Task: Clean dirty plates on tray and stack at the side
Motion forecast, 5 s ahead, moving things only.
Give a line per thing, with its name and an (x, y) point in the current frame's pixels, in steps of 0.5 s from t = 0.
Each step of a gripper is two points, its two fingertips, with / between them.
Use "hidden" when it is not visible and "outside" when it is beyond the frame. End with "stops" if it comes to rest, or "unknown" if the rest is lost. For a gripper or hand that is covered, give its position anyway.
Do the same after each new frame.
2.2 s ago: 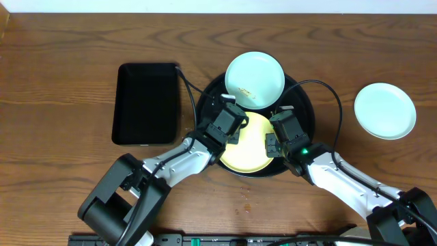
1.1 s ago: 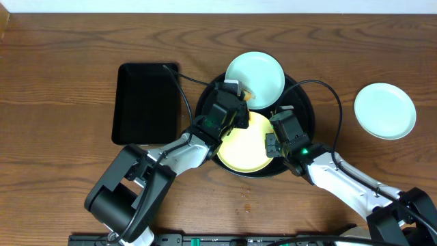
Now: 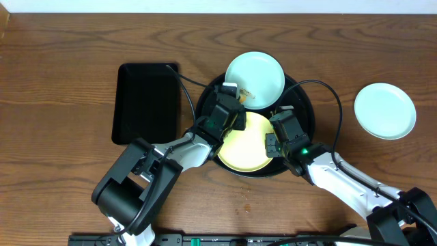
yellow plate: (245, 142) (245, 142) (245, 143) (244, 143) (244, 143) (251, 135) (273, 119) (276, 118) (278, 118) (278, 118) (277, 110)
orange and green sponge: (238, 109) (206, 112) (172, 115) (158, 118) (157, 122) stops
robot's left gripper: (235, 103)/(237, 104) (226, 100)/(227, 100) (175, 107)/(177, 107) (153, 105)/(154, 105) (142, 112)/(165, 108) stops
robot's right gripper: (275, 136)/(275, 136) (275, 137)/(275, 137) (271, 137)/(279, 136) (274, 137)/(281, 137) (275, 138)/(275, 138) (281, 117)/(281, 117) (301, 94)/(301, 94) (282, 118)/(306, 107) (305, 118)/(319, 116) (300, 116)/(310, 114) (305, 105)/(305, 105)

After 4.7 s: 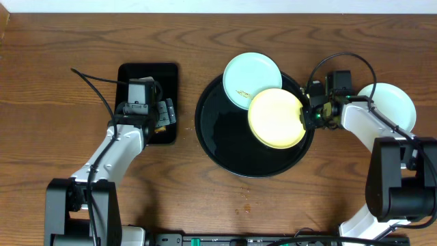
yellow plate: (277, 118) (277, 105) (271, 104) (274, 105) (327, 101) (379, 97) (388, 102) (386, 111) stops
robot's right gripper: (301, 118)/(303, 118) (310, 91)/(310, 91) (301, 92)/(301, 92) (282, 93)/(282, 93) (319, 93)/(319, 93) (416, 103)/(416, 103) (413, 114)/(424, 123) (331, 84)/(348, 86) (265, 63)/(281, 53) (262, 62)/(267, 59) (260, 65)/(267, 60)

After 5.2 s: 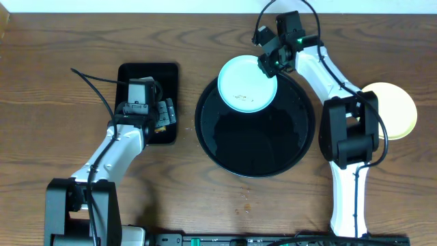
mint green plate: (247, 83) (245, 91) (247, 96) (251, 104) (253, 108) (253, 109) (258, 114) (262, 116) stops
robot's left gripper: (140, 112)/(167, 108) (140, 112)/(167, 108) (140, 112)/(167, 108) (140, 112)/(167, 108) (140, 112)/(167, 108) (140, 112)/(167, 108) (140, 112)/(167, 108) (140, 112)/(167, 108) (140, 112)/(167, 108) (140, 97)/(167, 93) (142, 116)/(168, 113)
robot's right gripper: (261, 66)/(265, 63) (264, 73)/(264, 73) (277, 95)/(277, 95) (281, 114)/(281, 114) (276, 101)/(287, 101) (279, 104)/(280, 104) (290, 113)/(291, 113) (286, 115)/(294, 115) (285, 113)/(291, 114) (279, 113)/(293, 114) (278, 113)/(293, 113)

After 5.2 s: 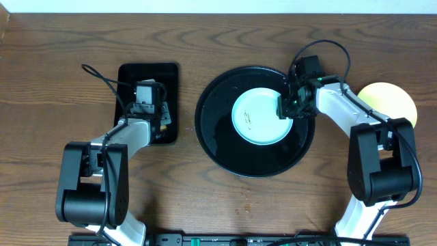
mint green plate: (262, 116) (263, 116) (263, 116) (264, 116) (264, 116) (264, 116) (262, 116) (258, 116) (253, 116) (250, 115) (248, 114)
orange and green sponge: (158, 122) (157, 124) (155, 126) hidden hidden (139, 77) (143, 90) (147, 97) (151, 104) (176, 101) (208, 95)
robot's left gripper: (149, 111)/(156, 110) (143, 115)/(155, 113) (142, 120)/(154, 118) (142, 102)/(144, 102) (128, 71)/(130, 71) (129, 74)/(131, 74) (137, 86)/(138, 86) (141, 89)/(143, 89) (144, 94)/(146, 94) (170, 85)/(171, 85) (213, 87)/(215, 88)
robot's right gripper: (278, 113)/(293, 113) (278, 112)/(293, 113) (277, 112)/(294, 112) (276, 110)/(295, 111) (274, 111)/(295, 110) (279, 111)/(293, 110) (285, 112)/(289, 113) (282, 112)/(284, 112) (278, 113)/(282, 114) stops

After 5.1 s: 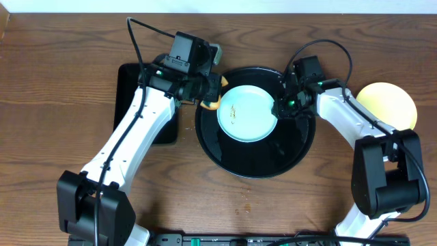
orange and green sponge: (214, 94) (223, 99) (234, 109) (229, 112) (232, 113) (236, 113) (231, 120) (231, 127) (224, 116) (216, 101) (190, 100)
robot's left gripper: (215, 85)/(217, 85) (221, 90)/(223, 90) (236, 102)/(237, 102) (230, 105)/(232, 105) (233, 107)/(234, 107) (238, 105)/(239, 105) (228, 115)/(229, 115) (230, 123)/(231, 123) (234, 125)/(235, 125) (240, 119)/(242, 118) (178, 91)/(180, 90)

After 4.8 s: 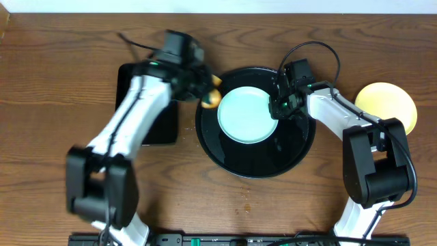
mint green plate: (248, 115) (247, 115) (248, 115) (257, 91) (265, 76) (265, 97) (250, 116) (249, 117) stops
orange and green sponge: (212, 92) (157, 111) (157, 118) (157, 118) (157, 118) (157, 117) (157, 113) (157, 114) (159, 109) (163, 94) (209, 95)
robot's left gripper: (210, 87)/(212, 86) (152, 103)/(154, 103) (152, 111)/(155, 110) (152, 111)/(155, 110) (152, 110)/(155, 110) (152, 110)/(155, 110) (147, 105)/(160, 103) (146, 112)/(163, 110) (152, 106)/(154, 106) (154, 89)/(155, 89) (209, 90)/(211, 91)
robot's right gripper: (271, 111)/(275, 111) (273, 111)/(273, 111) (276, 109)/(276, 109) (290, 76)/(290, 76) (284, 80)/(284, 80) (296, 94)/(296, 94) (270, 114)/(280, 115) (267, 113)/(280, 113) (270, 112)/(277, 111) (271, 113)/(276, 112) (273, 112)/(274, 112)

